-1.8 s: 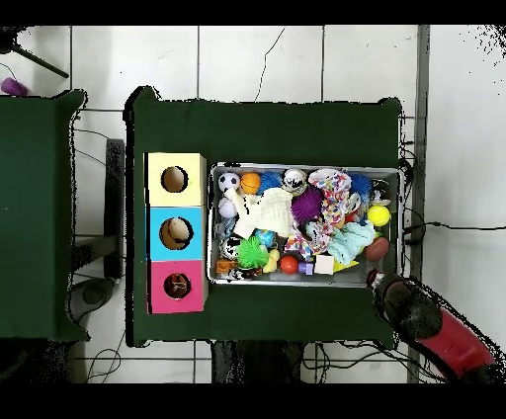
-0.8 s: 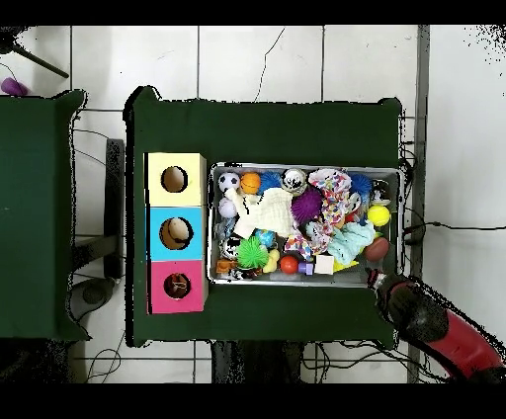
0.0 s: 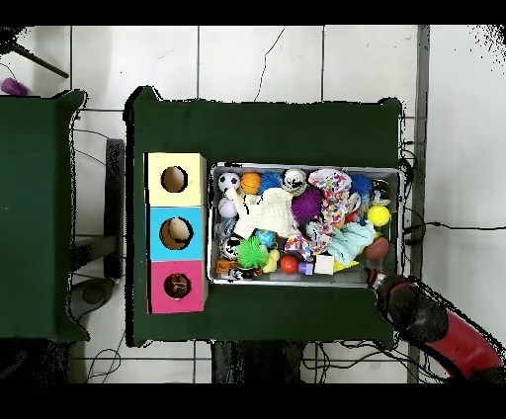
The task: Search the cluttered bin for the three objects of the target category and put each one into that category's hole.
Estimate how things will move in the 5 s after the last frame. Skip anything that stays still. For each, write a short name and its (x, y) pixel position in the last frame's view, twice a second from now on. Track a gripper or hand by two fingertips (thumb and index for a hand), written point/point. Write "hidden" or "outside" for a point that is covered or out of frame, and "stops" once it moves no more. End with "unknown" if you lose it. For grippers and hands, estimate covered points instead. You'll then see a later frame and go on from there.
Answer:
brown toy football: (377, 249) (377, 249) (377, 249) (377, 249) (378, 248) (379, 246) (379, 245) (385, 242) (401, 238) (403, 243) (387, 259)
gripper: (373, 271)/(387, 276) (373, 271)/(387, 276) (375, 272)/(388, 276) (372, 267)/(385, 272) (368, 260)/(381, 265) (374, 258)/(376, 258) (374, 256)/(375, 256) (378, 257)/(379, 257) (398, 252)/(399, 252) (405, 254)/(407, 255) (385, 278)/(386, 278)

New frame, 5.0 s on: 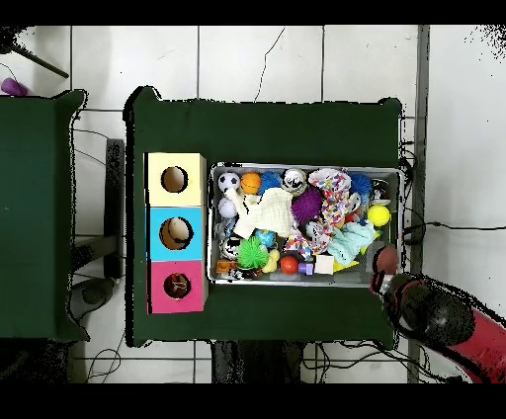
brown toy football: (387, 259) (372, 254) (376, 250) stops
gripper: (385, 277)/(386, 278) (357, 307)/(357, 307) (346, 311)/(346, 311) (343, 305)/(343, 305) (356, 288)/(356, 288) (370, 273)/(370, 273) (372, 270)/(372, 270) (372, 270)/(372, 270) (373, 269)/(373, 269) (377, 260)/(377, 260) (377, 257)/(377, 257)

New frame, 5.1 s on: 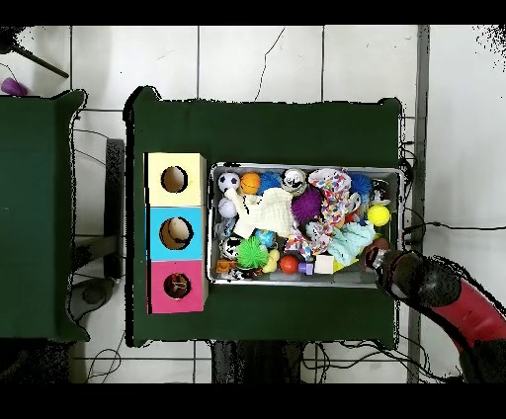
human hand: outside outside (0, 59)/(2, 67) (0, 113)/(4, 121) outside outside outside outside outside outside outside
gripper: (377, 257)/(377, 257) (372, 253)/(372, 253) (370, 248)/(370, 248) (369, 246)/(369, 246) stops

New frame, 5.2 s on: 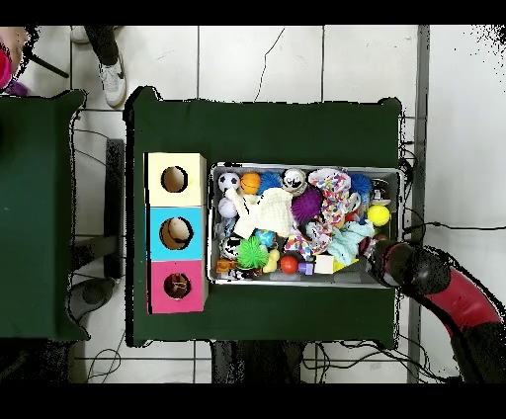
large pink bowl: (2, 67) (8, 96) (6, 117) stops
small pink dish: hidden (5, 105) (4, 127) (2, 153) (2, 198) stops
human hand: (3, 51)/(14, 76) (18, 74)/(35, 102) (12, 107)/(29, 127) (4, 145)/(15, 154) (0, 178)/(2, 190) outside outside outside (2, 130)/(11, 132) outside (0, 109)/(5, 120)
gripper: (367, 245)/(367, 245) (367, 245)/(367, 245) (367, 245)/(367, 245) (368, 246)/(368, 246) (370, 246)/(370, 246) (377, 247)/(377, 247) (385, 246)/(385, 246) (395, 254)/(395, 254) (399, 277)/(399, 277) (398, 282)/(398, 282) (398, 282)/(398, 282)

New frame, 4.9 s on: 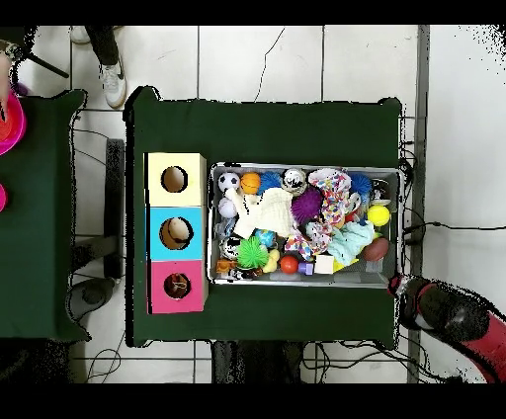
gripper: (398, 282)/(398, 282) (397, 282)/(397, 282) (382, 292)/(382, 292) (364, 280)/(364, 280) (341, 263)/(341, 263) (319, 266)/(319, 266) (302, 279)/(302, 279) (282, 293)/(282, 293) (273, 299)/(273, 299) (269, 295)/(269, 295) (268, 288)/(268, 288)

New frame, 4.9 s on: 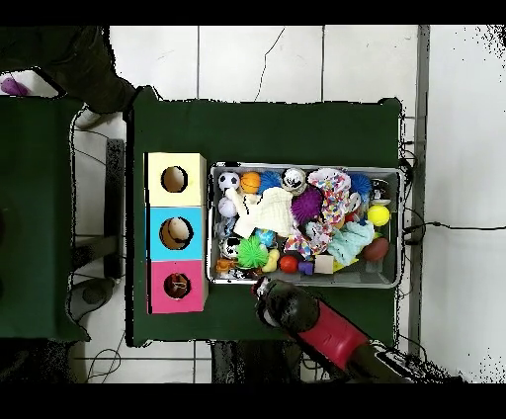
gripper: (269, 288)/(269, 288) (266, 289)/(266, 289) (274, 284)/(274, 284) (288, 274)/(288, 274) (293, 267)/(293, 267) (287, 254)/(287, 254) (276, 251)/(276, 251) (267, 244)/(281, 249) (263, 238)/(277, 242) (265, 238)/(279, 243) (283, 240)/(296, 246)

